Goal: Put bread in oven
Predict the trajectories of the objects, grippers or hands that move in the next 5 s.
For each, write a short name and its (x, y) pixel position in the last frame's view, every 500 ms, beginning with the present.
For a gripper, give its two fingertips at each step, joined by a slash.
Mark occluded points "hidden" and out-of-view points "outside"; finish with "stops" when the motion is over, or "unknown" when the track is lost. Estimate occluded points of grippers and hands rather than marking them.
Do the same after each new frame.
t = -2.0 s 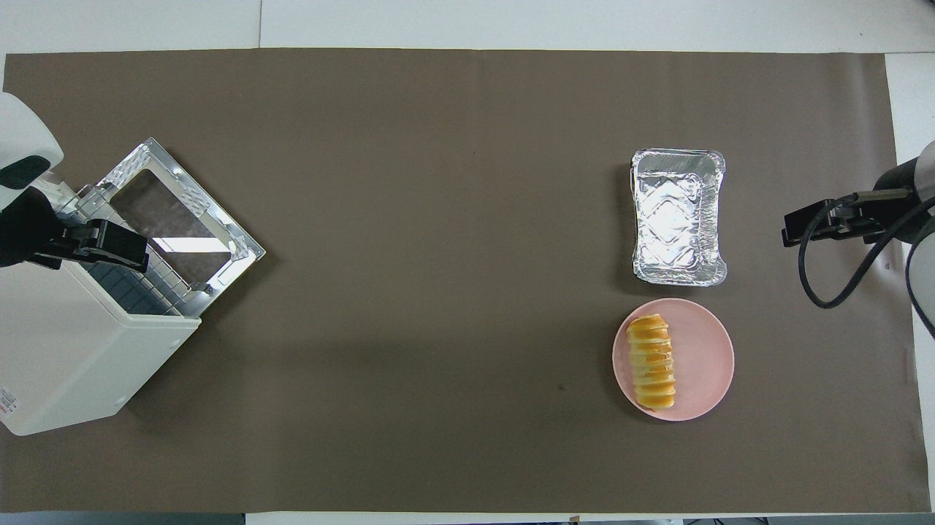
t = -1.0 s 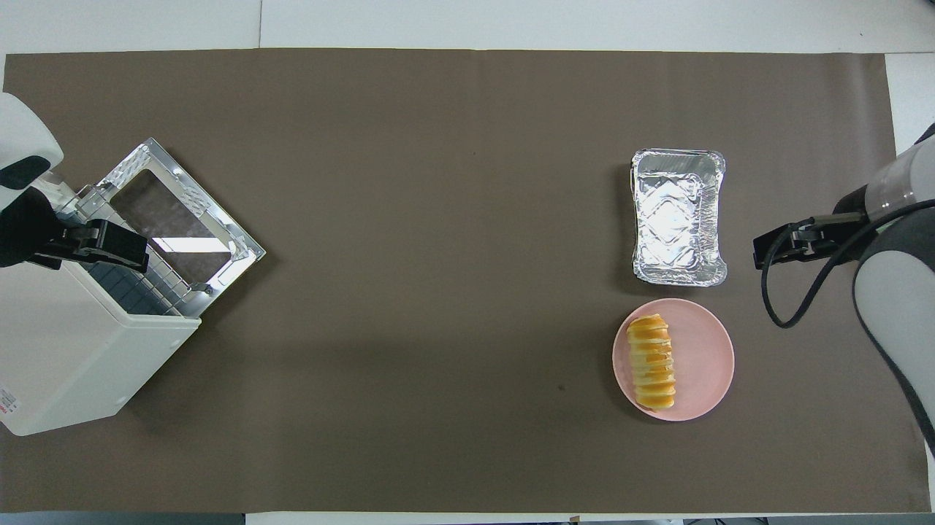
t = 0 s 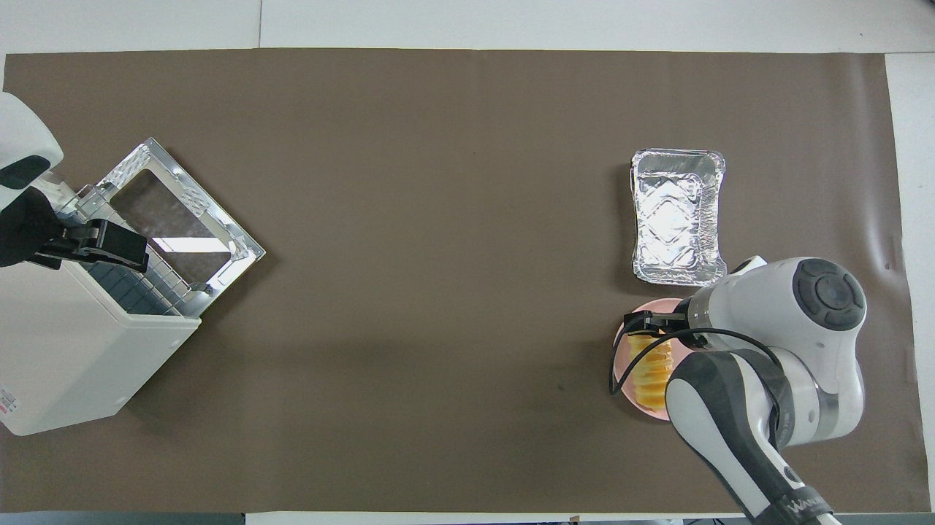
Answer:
yellow ridged bread: (652, 362) (650, 362) (654, 356) (676, 333) (701, 255) (707, 194) (678, 212) (668, 224) stops
robot's right gripper: (685, 334)/(632, 328) (669, 354)/(627, 350) (652, 352)/(643, 351) (674, 326)/(669, 325) (738, 239)/(733, 239) (708, 183)/(703, 183) (678, 205)/(673, 204) (675, 214)/(668, 213) (716, 206)/(671, 204) (746, 214)/(698, 214) (737, 235)/(710, 238)

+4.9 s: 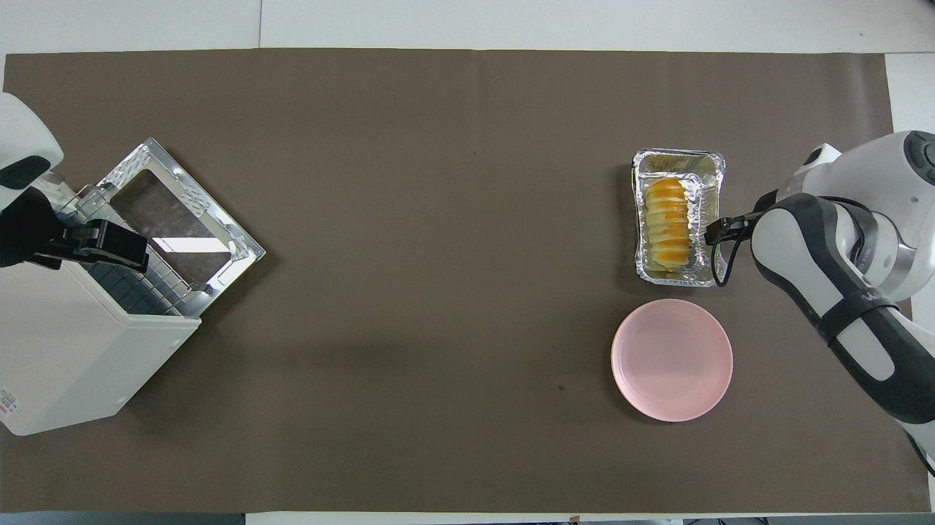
yellow ridged bread: (668, 225) (676, 213) (598, 187) (470, 197) (437, 214) (428, 227) stops
aluminium foil tray: (679, 217) (686, 205) (606, 177) (474, 187) (439, 206) (429, 221) stops
robot's left gripper: (137, 261)/(56, 259) (137, 261)/(56, 259) (137, 261)/(56, 259) (137, 261)/(56, 259) (137, 261)/(56, 259) (137, 261)/(56, 259) (137, 261)/(56, 259) (138, 261)/(56, 259) (142, 255)/(59, 254) (196, 209)/(117, 210) (415, 186)/(345, 191)
robot's right gripper: (739, 234)/(708, 237) (725, 224)/(724, 224) (647, 193)/(646, 193) (506, 223)/(505, 222) (468, 237)/(467, 237) (469, 249)/(468, 249) (503, 247)/(467, 244) (655, 217)/(593, 212) (823, 236)/(751, 243) (860, 238)/(787, 241) (868, 236)/(793, 240)

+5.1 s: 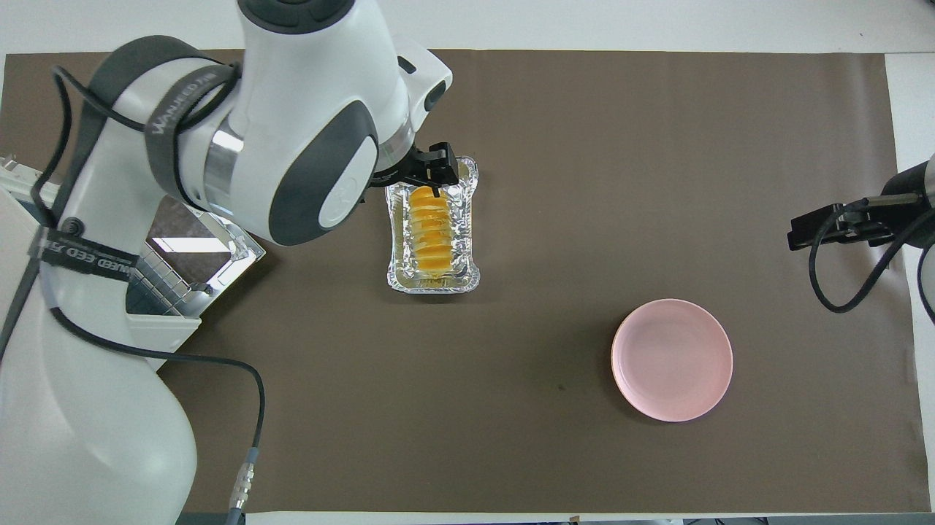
yellow ridged bread: (431, 230) (431, 230) (431, 230) (431, 230) (430, 230) (397, 219) (317, 204) (222, 199) (167, 212) (132, 229) (122, 251)
aluminium foil tray: (431, 225) (431, 225) (431, 225) (431, 225) (430, 224) (395, 213) (313, 198) (217, 193) (162, 206) (127, 224) (118, 243)
robot's left gripper: (435, 186)/(367, 192) (492, 204)/(435, 209) (501, 222)/(448, 227) (501, 236)/(453, 241) (474, 237)/(469, 237) (451, 227)/(450, 228) (346, 185)/(345, 185) (259, 172)/(258, 173) (200, 188)/(199, 188) (173, 204)/(172, 204) (160, 227)/(159, 227)

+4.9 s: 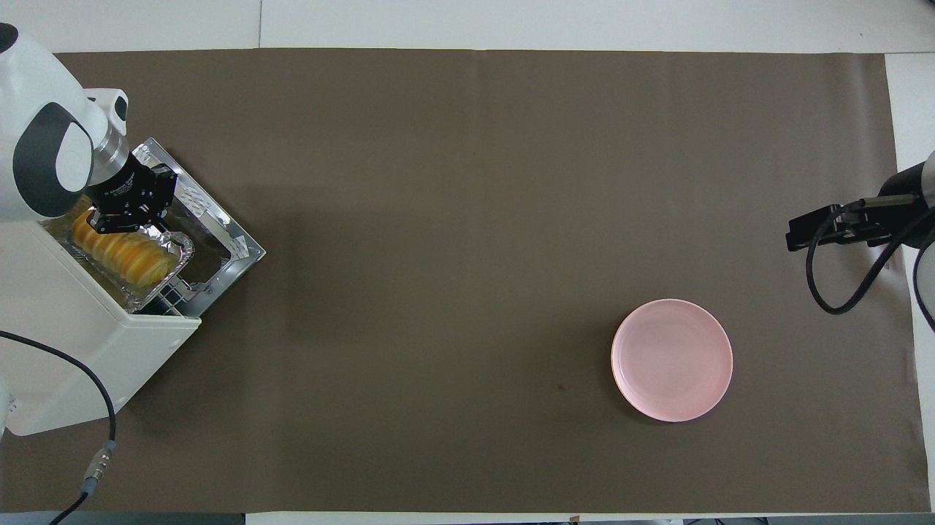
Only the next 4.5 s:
yellow ridged bread: (123, 249) (115, 263) (102, 267) stops
aluminium foil tray: (118, 242) (111, 252) (91, 252) stops
robot's left gripper: (160, 224)/(159, 225) (153, 243)/(152, 244) (133, 249)/(132, 249) (135, 246)/(128, 250) (159, 202)/(109, 232) (168, 168)/(103, 194) (114, 206)/(31, 220) (88, 228)/(2, 239) (78, 251)/outside (80, 253)/outside

